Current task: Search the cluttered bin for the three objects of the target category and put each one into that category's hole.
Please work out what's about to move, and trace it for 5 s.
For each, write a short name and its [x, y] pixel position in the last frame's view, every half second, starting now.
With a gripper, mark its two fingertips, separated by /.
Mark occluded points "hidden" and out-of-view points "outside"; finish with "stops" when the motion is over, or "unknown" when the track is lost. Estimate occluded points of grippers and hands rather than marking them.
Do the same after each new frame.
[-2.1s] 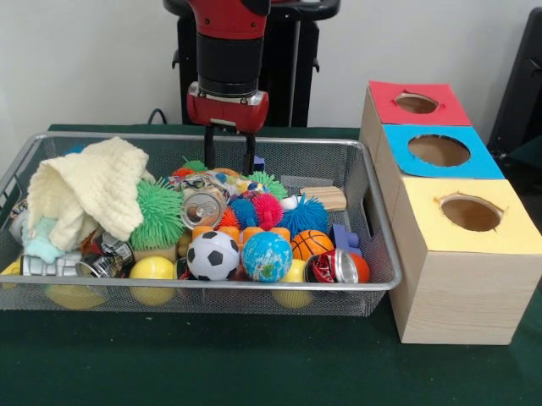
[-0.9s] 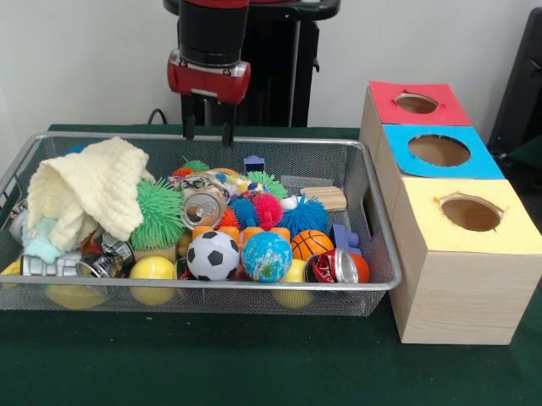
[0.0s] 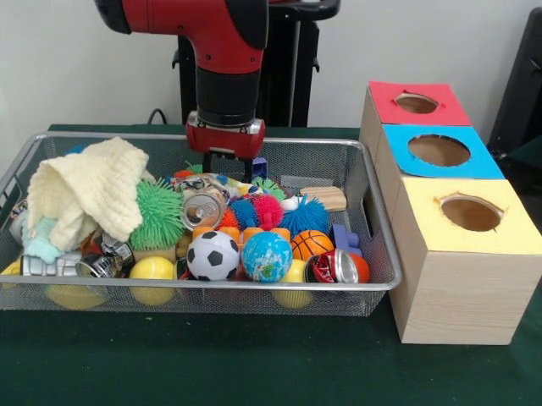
polka-dot cloth: [222, 187] [217, 191] [215, 191] [216, 196] [216, 196] [217, 193] [220, 186] stops
green spiky ball: [263, 195] [257, 197] [254, 195] [260, 195] [261, 194] [266, 191] [279, 184] [285, 181] [280, 182] [272, 183] [274, 184]
gripper: [235, 197]/[207, 193] [224, 207]/[196, 202] [201, 216]/[201, 216] [212, 226]/[212, 226] [212, 225]/[212, 225] [220, 220]/[220, 220] [251, 188]/[251, 188] [270, 172]/[270, 172] [275, 168]/[275, 168] [289, 131]/[289, 131] [274, 115]/[274, 115]

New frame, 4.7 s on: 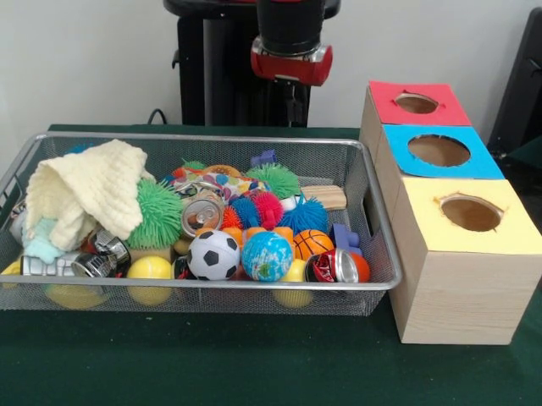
crushed silver and gold can: [202, 209] [202, 209] [202, 209] [202, 209] [202, 209] [202, 209] [202, 209] [204, 207] [212, 197] [224, 182] [244, 166]
long orange toy block: [245, 239] [245, 239] [245, 239] [245, 239] [245, 239] [245, 239] [245, 239] [250, 239] [257, 239] stops
gripper: [291, 121]/[291, 121] [268, 118]/[268, 118] [221, 151]/[221, 151] [179, 171]/[179, 171] [160, 176]/[160, 176] [146, 220]/[146, 220] [152, 258]/[152, 258] [157, 264]/[157, 264] [187, 246]/[187, 246] [204, 209]/[204, 209] [214, 194]/[214, 194]

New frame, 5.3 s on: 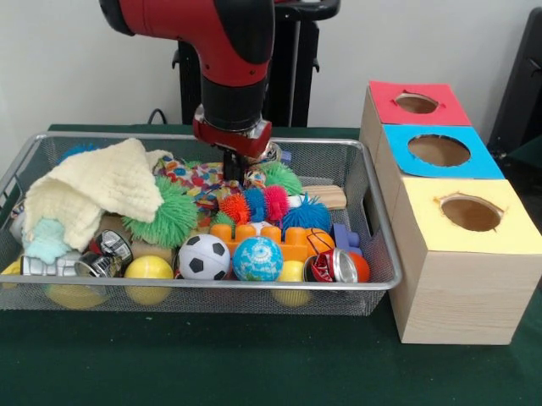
cream knitted cloth: [91, 189] [91, 188] [89, 189] [89, 189] [89, 189] [89, 189] [90, 190] [91, 191] [92, 193] [86, 192] [78, 192]
green puffer ball with eyes: [164, 213] [163, 213] [160, 213] [160, 213] [160, 213] [160, 213] [161, 215] [163, 218] [161, 222] [158, 220] [152, 217]
crushed silver and gold can: [261, 156] [268, 146] [255, 148] [251, 151] stops
long orange toy block: [259, 240] [259, 240] [259, 240] [259, 240] [259, 240] [259, 240] [257, 236] [254, 228] stops
multicoloured spiky caterpillar toy: [248, 207] [248, 207] [246, 209] [246, 209] [246, 209] [246, 209] [246, 209] [245, 211] [242, 212] [239, 213] [237, 211]
small soccer ball: [204, 259] [204, 259] [204, 259] [204, 259] [204, 259] [204, 259] [202, 260] [196, 263] [192, 265] stops
gripper: [226, 183]/[226, 183] [234, 161]/[234, 161] [219, 145]/[219, 145] [198, 151]/[198, 151] [214, 182]/[184, 174] [220, 193]/[190, 186] [220, 217]/[191, 210] [216, 240]/[187, 233] [215, 251]/[186, 244] [197, 239]/[188, 237] [180, 234]/[180, 234]

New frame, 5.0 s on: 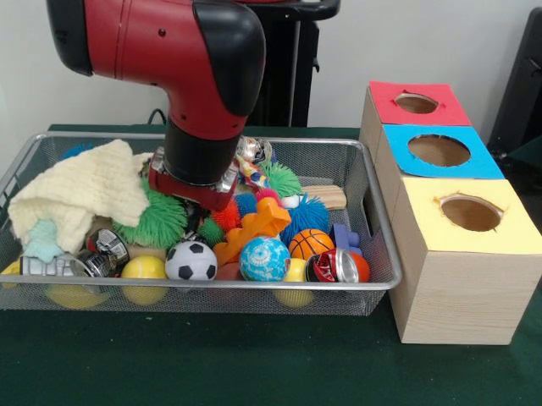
cream knitted cloth: [78, 192] [72, 193] [72, 193] [70, 192] [74, 194] [75, 194] [82, 194] [94, 194] [97, 195] [93, 193] [80, 193]
green puffer ball with eyes: [152, 217] [147, 209] [149, 209] [145, 207] [152, 213] [152, 213] [155, 215] [160, 216] [161, 216] [157, 215] [151, 213]
polka-dot cloth: [213, 178] [216, 177] [214, 177] [212, 177] [212, 177] [213, 179] [217, 183] [222, 186] [224, 186] [217, 181] [194, 169]
gripper: [180, 234]/[180, 234] [159, 196]/[159, 196] [138, 157]/[138, 157] [144, 154]/[144, 154] [170, 160]/[143, 151] [187, 179]/[160, 172] [205, 204]/[178, 199] [223, 208]/[197, 204] [210, 204]/[210, 204] [205, 185]/[205, 185] [153, 164]/[153, 164]

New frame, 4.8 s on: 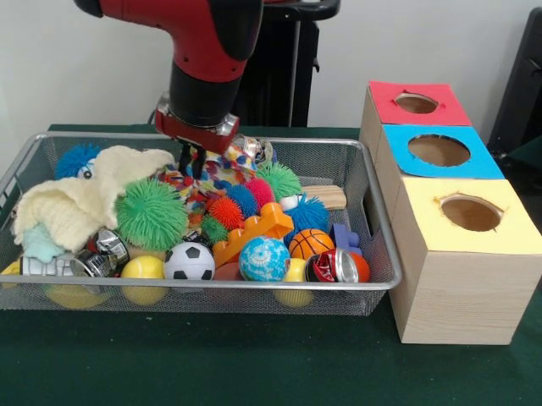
cream knitted cloth: [85, 192] [75, 195] [76, 192] [85, 187] [84, 188] [78, 192] [69, 197] [72, 205] [73, 202] stops
green puffer ball with eyes: [152, 215] [151, 212] [155, 208] [160, 206] [162, 207] [163, 209] [163, 209] [171, 211] [179, 214] [177, 213] [173, 210]
polka-dot cloth: [206, 174] [181, 165] [168, 161] [169, 161] [163, 156] [155, 152] [146, 161] [150, 180] [162, 186] [162, 183] [157, 177]
gripper: [183, 175]/[183, 175] [134, 159]/[134, 159] [123, 157]/[123, 157] [133, 162]/[127, 159] [134, 177]/[110, 166] [131, 165]/[106, 155] [139, 176]/[113, 168] [165, 203]/[138, 198] [191, 206]/[164, 201] [179, 206]/[177, 206] [172, 199]/[172, 199]

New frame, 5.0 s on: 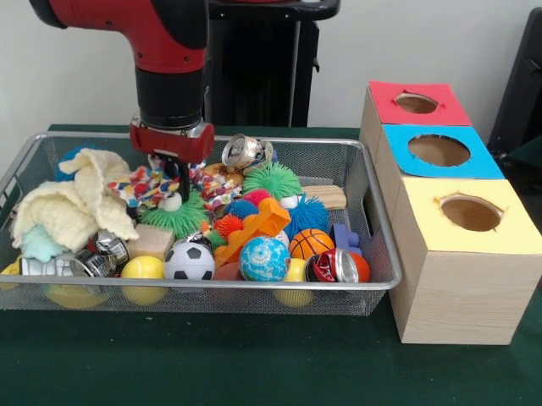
cream knitted cloth: [75, 201] [75, 198] [77, 195] [79, 193] [85, 189] [86, 193] stops
green puffer ball with eyes: [174, 211] [164, 201] [155, 192] [150, 187] [151, 189] [164, 200] stops
polka-dot cloth: [158, 178] [151, 163] [145, 151] [139, 143] [132, 141] [130, 134] [116, 115] [126, 123] [135, 129] stops
gripper: [175, 202]/[175, 202] [154, 185]/[154, 185] [143, 172]/[143, 172] [128, 167]/[128, 167] [137, 170]/[114, 161] [126, 150]/[102, 141] [92, 108]/[70, 97] [96, 115]/[74, 106] [141, 135]/[118, 130] [178, 145]/[152, 142] [215, 170]/[188, 169]

